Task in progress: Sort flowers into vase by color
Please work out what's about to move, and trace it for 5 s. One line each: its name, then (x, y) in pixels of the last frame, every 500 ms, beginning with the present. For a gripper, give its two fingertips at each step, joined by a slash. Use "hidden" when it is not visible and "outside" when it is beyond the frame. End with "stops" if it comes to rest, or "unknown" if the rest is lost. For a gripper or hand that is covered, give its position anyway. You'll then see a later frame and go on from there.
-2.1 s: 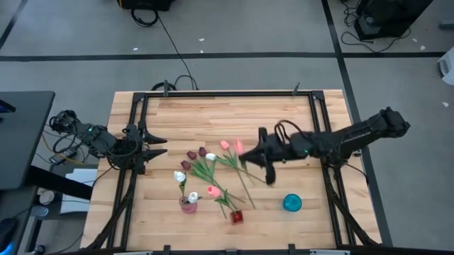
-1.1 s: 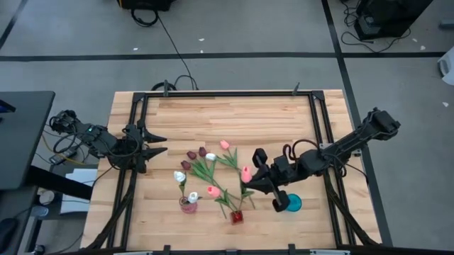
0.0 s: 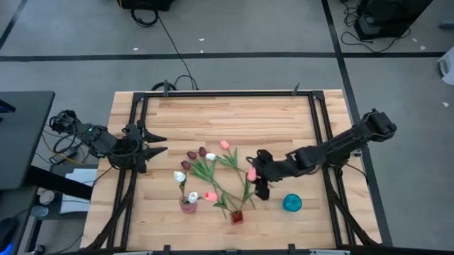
white tulip: (228, 164) (228, 164) (228, 164) (230, 157) (220, 133) (203, 117) (183, 113) (185, 108) (186, 108) (188, 110) (192, 112)
robot's left gripper: (167, 140)/(168, 148) (167, 140)/(168, 148) (167, 140)/(168, 148) (167, 140)/(168, 148) (165, 127)/(168, 135) (174, 124)/(176, 133) (185, 120)/(187, 128) (197, 122)/(198, 131) (203, 124)/(204, 132) (192, 125)/(193, 134) (192, 121)/(192, 132)
robot's right gripper: (246, 182)/(247, 175) (240, 172)/(241, 167) (239, 171)/(240, 166) (246, 167)/(246, 167) (237, 144)/(238, 144) (215, 129)/(215, 129) (193, 123)/(193, 122) (193, 119)/(193, 118) (194, 120)/(194, 120) (194, 118)/(194, 117) (199, 123)/(199, 122)

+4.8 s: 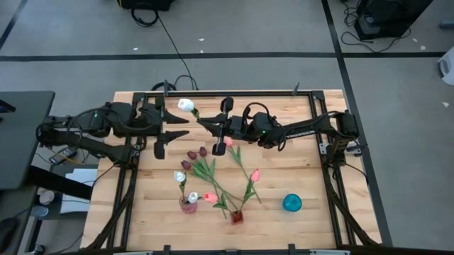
white tulip: (191, 110) (194, 113) (196, 116) (193, 117) (165, 117) (153, 146) (150, 182) (149, 189) (152, 188) (158, 188) (163, 188)
robot's left gripper: (189, 122)/(189, 132) (202, 124)/(203, 134) (206, 120)/(207, 129) (207, 122)/(207, 124) (190, 127)/(190, 127) (163, 166)/(163, 167) (167, 194)/(167, 194) (169, 197)/(168, 198) (173, 196)/(173, 197) (183, 201)/(182, 202) (180, 197)/(176, 204)
robot's right gripper: (198, 120)/(198, 119) (199, 126)/(199, 125) (199, 125)/(199, 125) (199, 126)/(199, 124) (206, 135)/(207, 123) (234, 121)/(237, 110) (245, 120)/(247, 111) stops

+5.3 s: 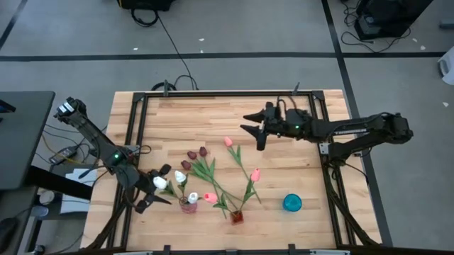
white tulip: (167, 188) (167, 188) (174, 183) stops
dark purple tulip: (210, 171) (210, 171) (210, 171) (210, 171) (210, 171) (210, 171) (210, 171) (210, 171) (211, 168) (216, 152) (216, 138)
pink tulip: (238, 159) (238, 159) (238, 159) (238, 159) (238, 159) (238, 159) (238, 159) (238, 159) (238, 159) (245, 151) (245, 151)
dark purple tulip: (205, 172) (205, 172) (205, 172) (205, 172) (205, 172) (205, 172) (205, 172) (205, 172) (206, 170) (209, 161) (211, 159)
robot's left gripper: (176, 197)/(171, 204) (176, 184)/(174, 191) (178, 166)/(178, 173) (178, 164)/(178, 171) (174, 163)/(174, 170) (174, 161)/(175, 168) (174, 161)/(175, 168) stops
robot's right gripper: (240, 126)/(243, 117) (228, 134)/(231, 126) (226, 136)/(229, 127) (215, 146)/(218, 138) (208, 162)/(211, 153) (204, 166)/(208, 157) (204, 161)/(207, 154) (205, 164)/(209, 157) (210, 156)/(211, 153) (208, 148)/(208, 148) (209, 136)/(209, 136)

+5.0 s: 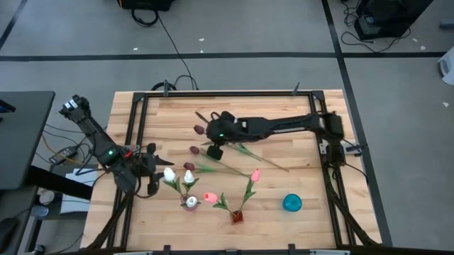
dark purple tulip: (216, 138) (233, 127) (257, 140) (276, 165) (283, 176) (291, 186) (287, 192) stops
robot's right gripper: (209, 136)/(209, 136) (228, 123)/(228, 123) (254, 138)/(254, 138) (276, 166)/(276, 165) (301, 185)/(300, 184) (294, 188)/(293, 187) (288, 196)/(284, 192) (294, 188)/(287, 180) (280, 153)/(279, 145) (260, 139)/(263, 133) (250, 148)/(254, 141)

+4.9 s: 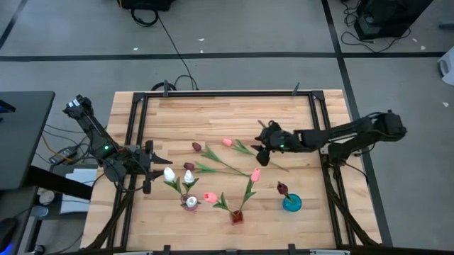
pink tulip: (245, 151) (245, 151) (237, 144) (223, 133) (209, 121) (208, 122) (209, 125) (210, 126) (211, 126) (210, 134) (206, 153)
robot's left gripper: (172, 163)/(172, 171) (172, 163)/(172, 170) (171, 157)/(172, 164) (175, 142)/(176, 149) (182, 130)/(184, 136) (195, 121)/(197, 128) (201, 119)/(201, 127) (213, 123)/(213, 130) (215, 123)/(215, 131) (215, 130)/(215, 131) (203, 134)/(203, 135)
robot's right gripper: (251, 147)/(255, 139) (252, 156)/(254, 150) (255, 160)/(257, 154) (248, 149)/(248, 149) (220, 132)/(220, 131) (217, 132)/(217, 131) (216, 135)/(216, 134) (217, 134)/(217, 134) (217, 135)/(217, 135) (217, 137)/(217, 135) (228, 142)/(226, 135)

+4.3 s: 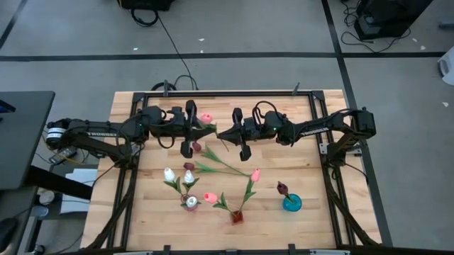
pink tulip: (211, 127) (207, 145) (203, 164) (199, 182) (209, 215) (224, 225) (232, 213) (231, 211) (230, 210) stops
robot's left gripper: (215, 126)/(215, 129) (210, 134)/(210, 135) (191, 152)/(190, 153) (207, 185)/(207, 186) (222, 218)/(222, 219) (234, 222)/(234, 222) (238, 212)/(238, 212) (237, 210)/(237, 215) (236, 207)/(235, 218) (239, 203)/(238, 214) (233, 199)/(231, 209)
robot's right gripper: (217, 136)/(217, 135) (224, 144)/(222, 138) (233, 136)/(232, 130) (239, 129)/(240, 123) (242, 133)/(243, 128) stops

